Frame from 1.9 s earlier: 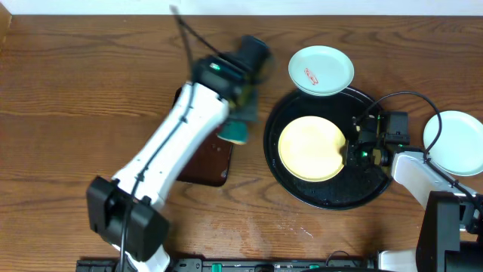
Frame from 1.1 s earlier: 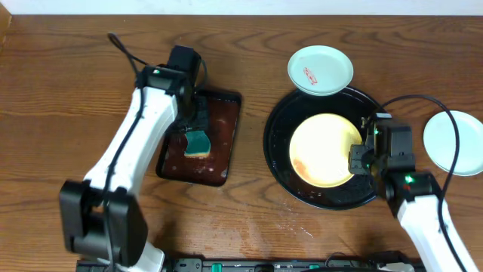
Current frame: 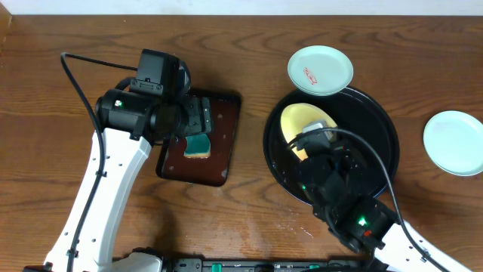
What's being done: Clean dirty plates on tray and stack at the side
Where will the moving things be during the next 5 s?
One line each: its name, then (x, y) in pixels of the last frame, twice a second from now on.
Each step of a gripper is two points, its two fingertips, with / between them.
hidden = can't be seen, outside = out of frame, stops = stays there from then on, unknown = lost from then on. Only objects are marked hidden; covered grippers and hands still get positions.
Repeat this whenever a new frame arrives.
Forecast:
yellow plate: (311, 136) (313, 129) (319, 129) (319, 129) (319, 129) (330, 123) (402, 118) (452, 140) (459, 144) stops
robot's right gripper: (337, 128)/(337, 128) (335, 124)/(335, 124) (339, 124)/(339, 124) (339, 124)/(339, 124) (339, 124)/(339, 124) (351, 122)/(351, 122) (431, 130)/(431, 130) outside (403, 91)/(416, 97) (344, 80)/(360, 85) (333, 84)/(340, 89)

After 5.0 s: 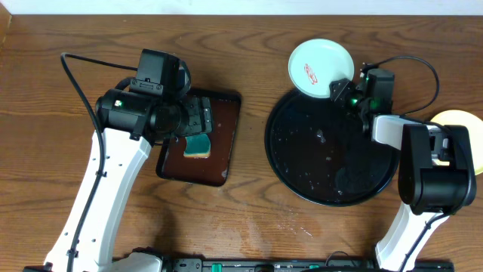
mint green plate: (321, 68) (311, 80) (318, 140) (310, 135) (308, 132) (306, 131) (308, 135) (311, 140) (315, 145) (321, 149) (322, 150)
robot's left gripper: (178, 125)/(211, 119) (178, 125)/(211, 119) (178, 125)/(211, 119) (178, 125)/(211, 119) (178, 125)/(211, 119) (178, 125)/(211, 119) (178, 125)/(211, 120) (177, 126)/(210, 121) (177, 127)/(210, 122) (175, 129)/(207, 124) (189, 132)/(206, 129)
robot's right gripper: (333, 84)/(340, 89) (341, 91)/(341, 91) (351, 150)/(351, 150) (338, 150)/(346, 156) (343, 110)/(354, 106) (337, 121)/(338, 121) (346, 128)/(346, 128) (335, 126)/(343, 124) (351, 145)/(351, 145) (350, 149)/(359, 152) (351, 136)/(364, 137)

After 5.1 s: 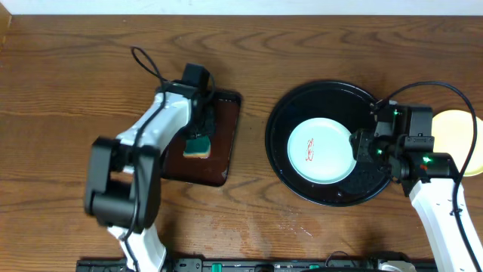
green and yellow sponge: (198, 139) (198, 139) (198, 139) (197, 142) (208, 130) (261, 136) (306, 145) (305, 145) (300, 143) (295, 142) (291, 141)
mint green plate: (322, 150) (322, 150) (322, 150) (322, 150) (322, 150) (318, 148) (312, 146) (310, 147) stops
robot's left gripper: (192, 133)/(206, 131) (196, 135)/(197, 134) (186, 136)/(204, 134) (195, 141)/(197, 141) (201, 122)/(203, 122) (267, 124)/(269, 124) (308, 144)/(310, 144) (285, 144)/(287, 145) (296, 141)/(298, 141) (316, 158)/(318, 159) (279, 137)/(281, 137)
robot's right gripper: (351, 138)/(364, 139) (356, 142)/(370, 145) (353, 143)/(374, 148) (357, 142)/(379, 148) (349, 144)/(362, 146) (349, 146)/(349, 146) (342, 148)/(342, 148) (340, 148)/(340, 148) stops

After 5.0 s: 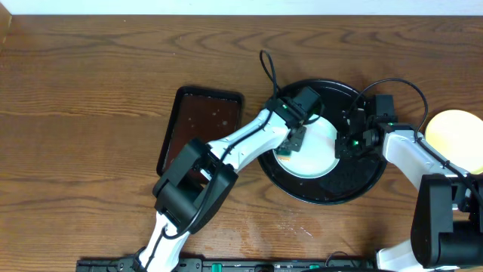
green and yellow sponge: (291, 141) (304, 144) (314, 147) (307, 145) (293, 140) (310, 151) (300, 145) (291, 140) (271, 143) (235, 142) (199, 141)
mint green plate: (306, 147) (306, 147) (306, 147) (305, 147) (305, 147) (305, 147) (304, 147) (304, 147) (305, 147) (311, 149) (318, 151)
robot's left gripper: (279, 137)/(281, 137) (305, 131)/(306, 132) (316, 151)/(318, 151) (293, 139)/(295, 139) (280, 139)/(282, 140) (311, 151)/(313, 151) (318, 148)/(320, 148) (280, 130)/(282, 131) (264, 131)/(265, 131) (205, 122)/(207, 122) (189, 123)/(207, 123)
robot's right gripper: (338, 149)/(338, 149) (337, 149)/(337, 149) (337, 148)/(337, 148) (337, 148)/(337, 148) (336, 148)/(336, 148) (336, 148)/(336, 148) (336, 148)/(336, 148) (335, 148)/(335, 148) (335, 148)/(335, 148) (334, 148)/(334, 148) (352, 145)/(352, 145)

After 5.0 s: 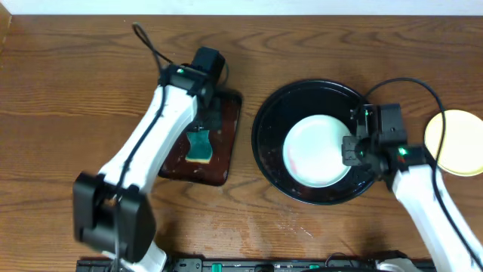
mint green plate: (318, 151) (321, 137) (314, 133) (314, 131) (314, 130) (314, 130) (314, 130) (314, 130) (315, 128) (338, 128) (391, 136)
robot's left gripper: (189, 123)/(207, 123) (172, 118)/(206, 116) stops
robot's right gripper: (352, 145)/(352, 145) (356, 129)/(356, 129) (343, 126)/(343, 126) (333, 128)/(333, 128) (337, 127)/(337, 127) (337, 127)/(337, 127) (337, 127)/(337, 127) (337, 127)/(337, 127) (337, 127)/(337, 127) (365, 120)/(365, 120) (466, 140)/(466, 140)

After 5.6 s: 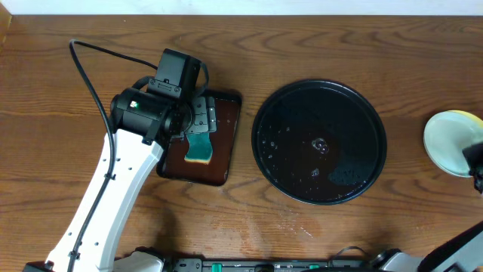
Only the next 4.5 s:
robot's left gripper: (171, 118)/(207, 116) (171, 118)/(207, 116) (171, 118)/(207, 116) (171, 118)/(207, 116) (171, 118)/(207, 115) (171, 118)/(207, 116) (165, 117)/(201, 114) (115, 111)/(153, 101) (120, 152)/(153, 144) (130, 159)/(162, 153)
robot's right gripper: (477, 143)/(481, 157) (347, 105)/(380, 100) (302, 138)/(334, 121) (336, 164)/(379, 144) (326, 167)/(365, 151) stops

